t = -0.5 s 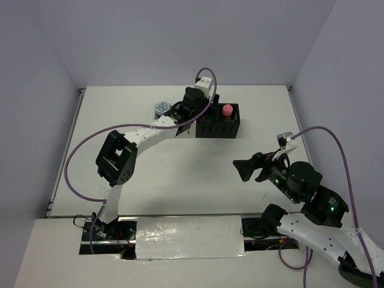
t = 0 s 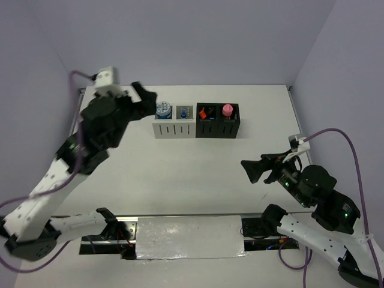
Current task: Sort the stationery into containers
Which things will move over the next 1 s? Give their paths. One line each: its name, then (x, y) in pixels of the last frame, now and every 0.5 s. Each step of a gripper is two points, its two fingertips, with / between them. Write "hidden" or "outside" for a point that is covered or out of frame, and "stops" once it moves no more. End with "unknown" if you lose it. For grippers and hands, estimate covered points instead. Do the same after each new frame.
robot's left gripper: (132, 98)/(157, 93) (81, 149)/(107, 142) (69, 161)/(95, 152)
robot's right gripper: (240, 159)/(260, 153) (267, 155)/(289, 152) (274, 159)/(297, 157)

